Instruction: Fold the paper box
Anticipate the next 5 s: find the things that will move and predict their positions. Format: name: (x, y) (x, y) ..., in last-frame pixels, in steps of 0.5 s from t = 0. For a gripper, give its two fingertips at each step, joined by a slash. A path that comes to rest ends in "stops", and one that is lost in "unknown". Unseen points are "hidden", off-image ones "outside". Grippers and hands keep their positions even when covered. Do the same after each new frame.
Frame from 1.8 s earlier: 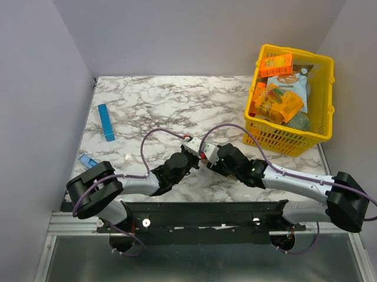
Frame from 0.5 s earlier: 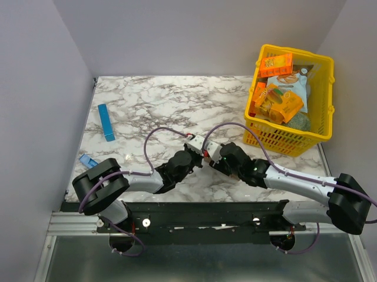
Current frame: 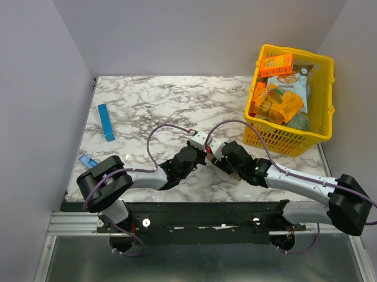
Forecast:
brown cardboard box: (223, 166) (226, 164) (228, 169) (224, 168) (220, 167) (218, 168) (220, 173) (221, 175) (219, 175) stops
robot's left gripper: (208, 148)/(208, 148) (208, 146)/(208, 146) (209, 150)/(209, 150) (203, 149)/(203, 149) (193, 150)/(193, 150) (189, 152)/(189, 152) (186, 149)/(194, 154) (183, 151)/(200, 163) (187, 161)/(203, 173) (183, 145)/(200, 149) (189, 154)/(203, 155)
robot's right gripper: (221, 163)/(228, 154) (223, 165)/(235, 153) (225, 174)/(239, 158) (218, 165)/(233, 150) (227, 148)/(247, 144) (224, 145)/(240, 153) (228, 157)/(240, 169) (235, 162)/(248, 175) (239, 165)/(252, 177) (241, 165)/(252, 177) (234, 168)/(244, 180)

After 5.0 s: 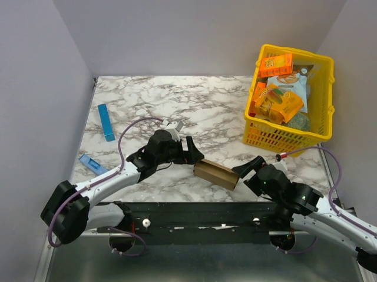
robot's left gripper: (189, 154)/(203, 155) (192, 156)/(202, 157) (196, 157)/(201, 157) (189, 156)/(200, 157) (194, 157)/(198, 158) (189, 157)/(197, 159) (190, 159)/(196, 159) (192, 161)/(195, 161) (192, 161)/(195, 161) (185, 163)/(195, 163) (192, 163)/(193, 163)

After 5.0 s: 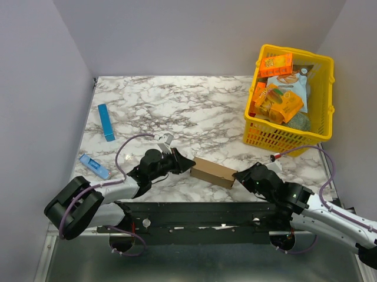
brown cardboard box: (214, 173) (214, 172) (209, 173) (204, 174) (204, 175) (205, 175) (205, 175) (204, 173) (204, 171) (202, 167) (204, 168)
robot's left gripper: (192, 163)/(193, 163) (195, 160)/(196, 160) (189, 161)/(190, 161) (181, 166)/(183, 166) (182, 167)/(184, 167) (183, 167)/(184, 167) (183, 167)/(184, 167) (183, 165)/(184, 165) (183, 162)/(185, 162) (181, 156)/(184, 156) (172, 161)/(184, 161)
robot's right gripper: (236, 174)/(238, 177) (236, 174)/(238, 176) (233, 172)/(234, 173) (230, 183)/(233, 184) (228, 179)/(237, 184) (225, 176)/(232, 181) (225, 178)/(229, 181) (224, 179)/(226, 179) (224, 178)/(225, 178) (219, 177)/(220, 177) (217, 191)/(218, 191)

